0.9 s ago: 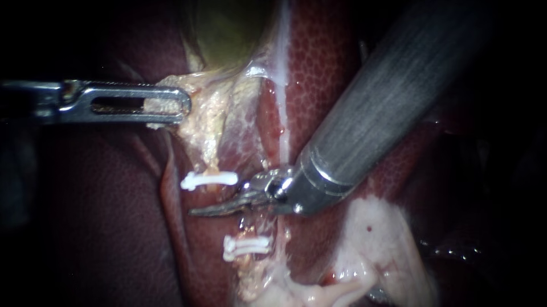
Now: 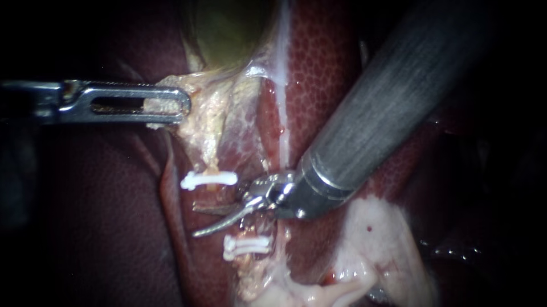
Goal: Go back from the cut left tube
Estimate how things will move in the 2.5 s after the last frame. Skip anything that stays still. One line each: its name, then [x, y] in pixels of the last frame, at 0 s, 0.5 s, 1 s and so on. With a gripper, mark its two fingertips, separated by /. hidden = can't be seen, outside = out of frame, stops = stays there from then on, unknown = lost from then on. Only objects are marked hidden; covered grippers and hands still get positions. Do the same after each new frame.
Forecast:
pale cut tube with white clip: [204, 130] [204, 130] [204, 130] [208, 130] [226, 134] [241, 135]
left gripper: [190, 106]/[186, 99] [189, 106]/[186, 99] [190, 106]/[187, 99] [195, 106]/[191, 100] [218, 116]/[215, 108] [241, 122]/[238, 114]
right gripper: [192, 206]/[193, 235] [239, 205]/[245, 239] [291, 174]/[300, 214] [324, 156]/[333, 201] [329, 152]/[339, 198] [327, 152]/[338, 198]

